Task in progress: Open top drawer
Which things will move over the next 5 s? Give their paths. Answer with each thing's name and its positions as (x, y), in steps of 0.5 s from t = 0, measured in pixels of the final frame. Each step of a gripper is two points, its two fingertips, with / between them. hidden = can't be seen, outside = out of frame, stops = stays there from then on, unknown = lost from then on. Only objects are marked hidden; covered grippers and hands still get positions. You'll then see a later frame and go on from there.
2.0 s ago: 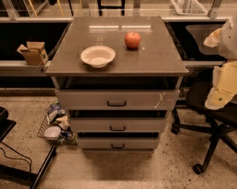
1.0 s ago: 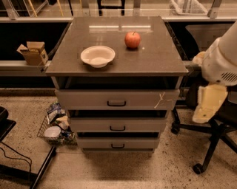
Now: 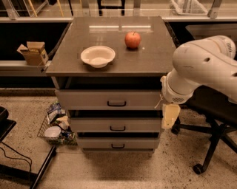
gray top drawer: (117, 92) (117, 92) (117, 92) (117, 93) (117, 93) (117, 95) (117, 97) (117, 98) stops
robot gripper: (166, 128)/(161, 80) (159, 127)/(155, 83) (154, 124)/(152, 88) (150, 119)/(149, 94) (147, 115)/(147, 100) (148, 108)/(148, 103) (149, 107)/(149, 103) (149, 108)/(149, 104) (150, 110)/(150, 106) (151, 115)/(150, 102) (152, 121)/(149, 92)

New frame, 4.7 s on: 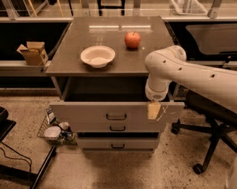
gray top drawer: (117, 100) (117, 100) (117, 100) (117, 102) (116, 107) (116, 110) (116, 110) (117, 112) (117, 114) stops
robot gripper: (151, 119)/(150, 97) (152, 123)/(149, 89) (150, 129)/(148, 96) (148, 133)/(147, 108) (149, 132)/(148, 118) (149, 129)/(149, 124) (149, 130)/(149, 125) (150, 132)/(150, 127) (151, 136)/(151, 130) stops

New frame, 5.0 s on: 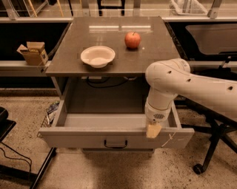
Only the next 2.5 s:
gray top drawer: (117, 115) (117, 115) (117, 115) (117, 120) (116, 126) (116, 129)
robot gripper: (151, 138)/(150, 131) (153, 148)/(151, 121) (155, 158)/(151, 111) (153, 160)/(151, 128) (152, 163)/(151, 145) (151, 164)/(150, 157)

